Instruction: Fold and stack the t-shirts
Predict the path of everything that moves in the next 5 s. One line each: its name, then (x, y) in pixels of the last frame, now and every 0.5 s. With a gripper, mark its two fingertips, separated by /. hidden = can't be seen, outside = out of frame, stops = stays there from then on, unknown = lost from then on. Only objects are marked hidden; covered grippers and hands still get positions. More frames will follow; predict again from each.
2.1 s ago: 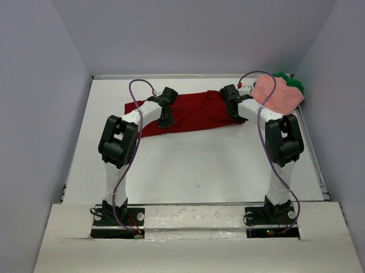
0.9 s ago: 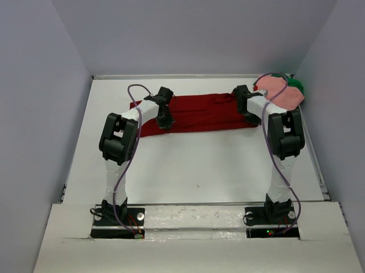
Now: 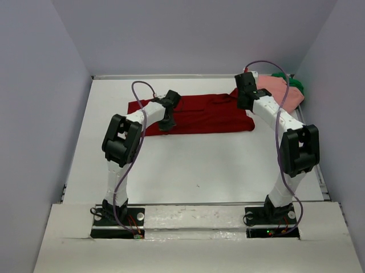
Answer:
red t-shirt: (191, 114) (191, 114) (191, 114) (191, 114) (191, 114) (190, 116) (187, 120) (186, 126) (194, 132) (203, 138) (210, 143)
robot's left gripper: (166, 130)/(166, 130) (160, 116)/(160, 116) (162, 102)/(162, 102) (149, 103)/(149, 103) (150, 106)/(150, 106) (149, 108)/(149, 108) (146, 118)/(146, 118) (149, 134)/(149, 134) (171, 147)/(171, 147) (197, 165)/(197, 165) (203, 165)/(203, 165)
robot's right gripper: (245, 105)/(246, 105) (236, 112)/(236, 112) (234, 113)/(234, 113) (234, 115)/(234, 115) (234, 118)/(234, 118) (234, 125)/(234, 125) (234, 123)/(234, 123) (231, 115)/(231, 115) (228, 106)/(228, 106) (227, 102)/(227, 102) (225, 102)/(225, 102)

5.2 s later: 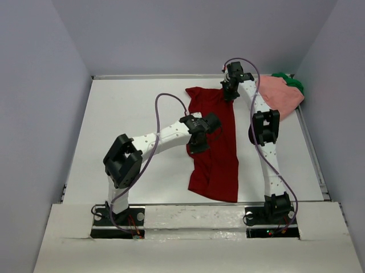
red t-shirt: (213, 144) (213, 144) (213, 144) (213, 144) (213, 144) (211, 142) (201, 131) (196, 126) (196, 126) (196, 126) (193, 127)
robot's left gripper: (199, 152)/(199, 152) (199, 117)/(199, 117) (195, 110)/(195, 110) (203, 109)/(203, 109) (205, 108)/(205, 108) (202, 110)/(202, 110) (185, 100)/(185, 100) (183, 98)/(186, 97) (197, 74)/(198, 74) (192, 117)/(192, 117) (181, 123)/(181, 123)
robot's right gripper: (225, 101)/(225, 101) (227, 86)/(227, 86) (228, 109)/(228, 109) (230, 117)/(230, 117) (230, 118)/(230, 118) (231, 120)/(231, 120) (231, 123)/(231, 123) (229, 130)/(229, 130) (222, 137)/(222, 137) (221, 148)/(221, 148) (212, 155)/(212, 155)

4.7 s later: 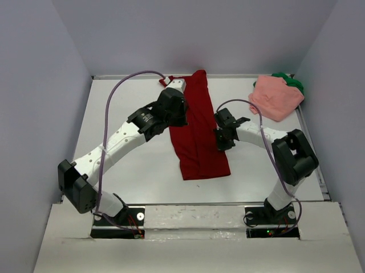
red t-shirt: (196, 126) (190, 128) stops
robot's left gripper: (186, 118)/(186, 118) (179, 126)/(179, 126) (175, 146)/(176, 146) (174, 176)/(175, 176) (166, 180)/(181, 176) (167, 182)/(179, 178) (164, 179)/(172, 175) (163, 177)/(171, 174) (167, 178)/(173, 176) (170, 178)/(170, 178) (170, 178)/(170, 178)
robot's right gripper: (219, 151)/(219, 151) (205, 159)/(205, 159) (208, 160)/(211, 159) (212, 163)/(224, 162) (211, 176)/(223, 175) (209, 176)/(220, 175) (209, 174)/(220, 174) (209, 175)/(220, 175) (209, 175)/(220, 176) (208, 176)/(219, 178) (211, 178)/(212, 179)

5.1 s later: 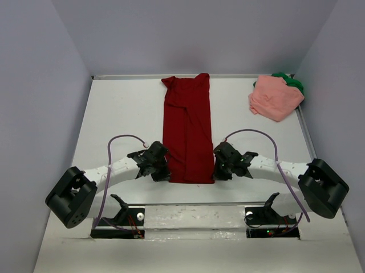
red t-shirt: (189, 129) (188, 131) (188, 133) (188, 134) (188, 135) (188, 135) (188, 134) (187, 124) (186, 120) (186, 118) (186, 116)
robot's left gripper: (170, 178)/(170, 178) (168, 178)/(168, 178) (167, 182)/(167, 182) (166, 186)/(166, 186) (165, 186)/(165, 186) (165, 186)/(165, 186) (165, 183)/(165, 183) (163, 162)/(163, 162) (159, 143)/(159, 143) (158, 129)/(158, 129) (161, 120)/(161, 120)
robot's right gripper: (211, 178)/(211, 178) (210, 181)/(210, 181) (216, 179)/(216, 179) (217, 181)/(217, 181) (218, 181)/(218, 181) (219, 180)/(219, 180) (218, 176)/(218, 176) (218, 157)/(218, 157) (215, 141)/(215, 141) (213, 124)/(213, 124) (213, 119)/(213, 119)

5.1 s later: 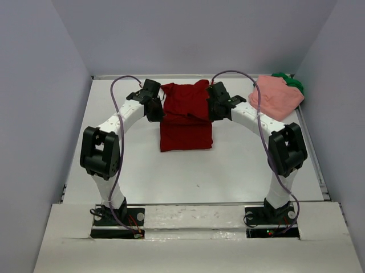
robot's left gripper: (161, 120)/(161, 120) (163, 115)/(163, 115) (164, 117)/(164, 117) (165, 116)/(165, 116) (157, 113)/(169, 111) (173, 107)/(178, 107) (178, 133)/(178, 133) (178, 134)/(178, 134) (179, 137)/(179, 137) (180, 140)/(180, 140) (183, 140)/(183, 140)
robot's right gripper: (213, 117)/(213, 117) (211, 115)/(211, 115) (211, 114)/(211, 114) (208, 112)/(208, 112) (204, 110)/(213, 109) (205, 100)/(213, 98) (204, 113)/(204, 113) (200, 119)/(200, 119) (194, 117)/(194, 117) (193, 110)/(193, 110) (194, 98)/(194, 98)

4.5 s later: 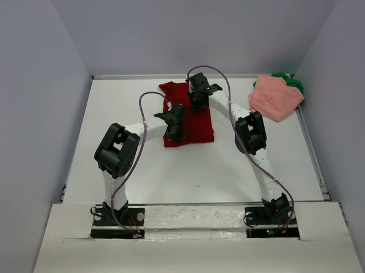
robot's left gripper: (180, 140)/(180, 140) (183, 140)/(183, 140) (183, 140)/(183, 140) (183, 141)/(183, 141) (183, 141)/(183, 141) (184, 141)/(184, 141) (184, 140)/(184, 140) (182, 140)/(182, 140) (183, 123)/(183, 123) (174, 125)/(174, 125) (172, 123)/(172, 123)
robot's right gripper: (193, 110)/(193, 110) (194, 98)/(194, 98) (203, 99)/(203, 99) (202, 114)/(202, 114) (193, 111)/(193, 111) (189, 100)/(189, 100) (206, 120)/(206, 120) (207, 124)/(207, 124) (210, 137)/(210, 137) (208, 138)/(208, 138) (208, 141)/(208, 141)

